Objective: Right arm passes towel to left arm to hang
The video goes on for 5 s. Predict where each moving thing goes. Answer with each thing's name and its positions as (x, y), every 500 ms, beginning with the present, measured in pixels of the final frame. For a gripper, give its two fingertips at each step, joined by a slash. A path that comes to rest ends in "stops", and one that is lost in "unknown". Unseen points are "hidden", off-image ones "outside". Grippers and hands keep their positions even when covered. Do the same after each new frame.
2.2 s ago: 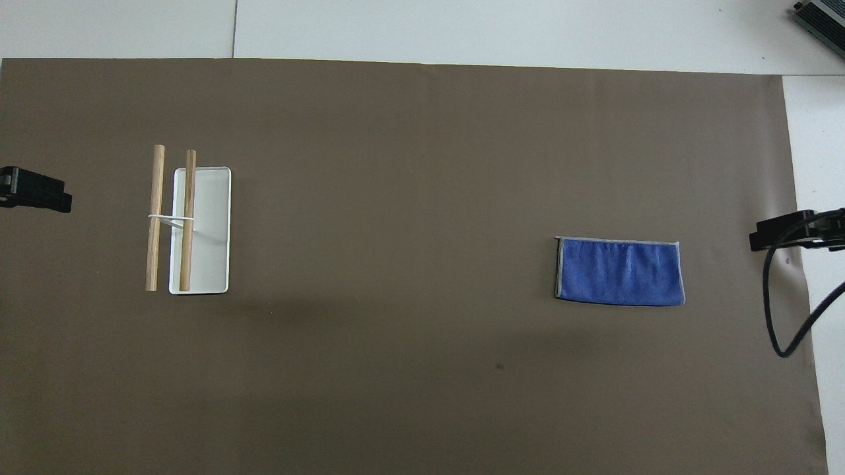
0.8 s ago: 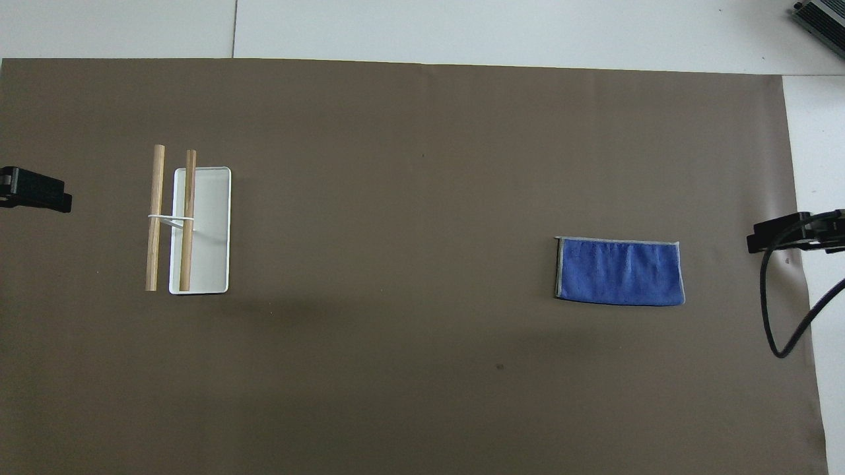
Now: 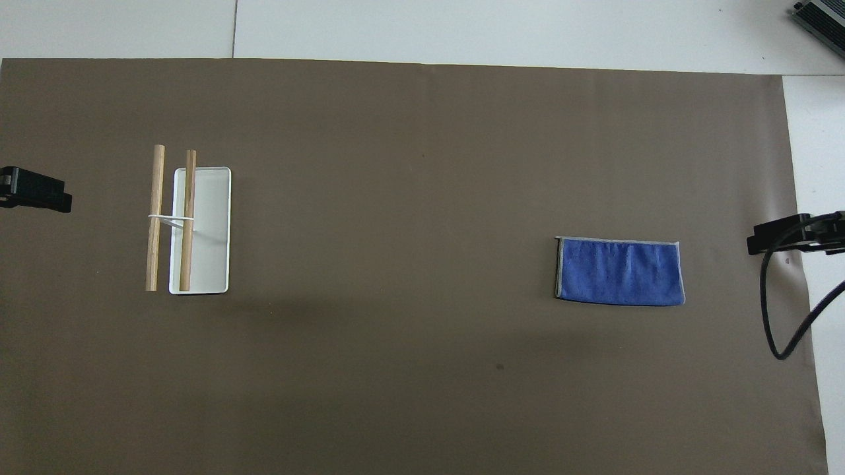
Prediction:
blue towel: (621, 272) (621, 272) (621, 272) (621, 272) (621, 272) (621, 272) (621, 272) (621, 272) (619, 269) (608, 251) (582, 218)
robot's left gripper: (61, 202)/outside (61, 202)/outside (61, 202)/outside (62, 202)/outside (92, 207)/(15, 203) (181, 202)/(118, 220) (274, 201)/(228, 243) (320, 188)/(293, 240) (340, 165)/(327, 223) (356, 163)/(346, 219) (351, 145)/(360, 206)
robot's right gripper: (826, 247)/(754, 246) (824, 249)/(752, 249) (814, 242)/(744, 242) (745, 244)/(687, 244) (691, 246)/(642, 250) (661, 249)/(616, 254) (656, 259)/(612, 263) (655, 263)/(616, 265) (642, 264)/(626, 265) (623, 245)/(621, 245) (603, 211)/(601, 211)

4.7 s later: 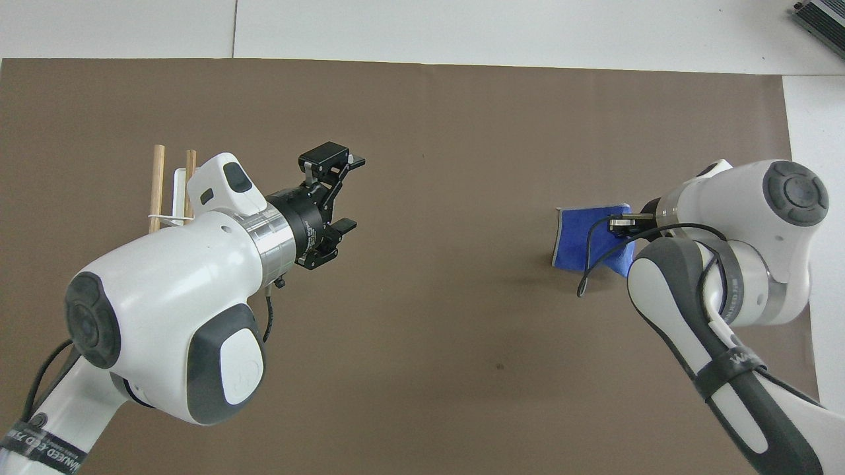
blue towel: (601, 241) (570, 203) (540, 176) (505, 165) (476, 168) (459, 175) (449, 181) (429, 170) (372, 157) (290, 176) (187, 168)
robot's left gripper: (356, 160)/(350, 218) (352, 143)/(365, 204) (367, 140)/(380, 202) (398, 141)/(405, 201) (416, 149)/(420, 207) (424, 156)/(424, 199) (427, 176)/(426, 177) (414, 159)/(414, 160) (388, 143)/(387, 144) (262, 132)/(262, 133) (139, 137)/(138, 138)
robot's right gripper: (620, 233)/(618, 232) (593, 196)/(591, 195) (564, 176)/(563, 174) (525, 167)/(525, 165) (496, 165)/(495, 162) (469, 172)/(468, 169) (469, 174)/(469, 171) (478, 186)/(475, 177) (584, 208)/(541, 190) (689, 213)/(632, 204) (808, 228)/(739, 215)

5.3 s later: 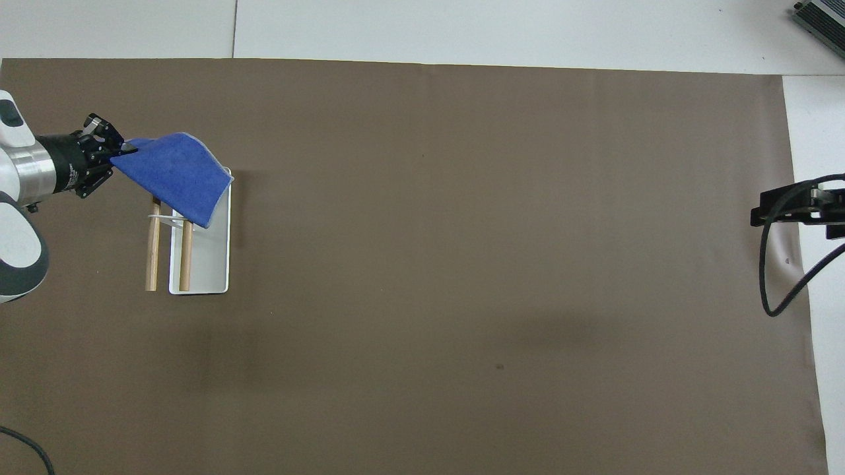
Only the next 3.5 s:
robot's left gripper: (128, 146)/(127, 147) (126, 190)/(126, 192) (132, 193)/(125, 208) (117, 156)/(89, 199) (76, 147)/(26, 189) (50, 174)/outside (36, 185)/outside (57, 207)/outside
robot's right gripper: (828, 231)/(757, 219) (813, 234)/(744, 222) (805, 243)/(735, 232) (815, 248)/(744, 237) (825, 251)/(750, 242) stops

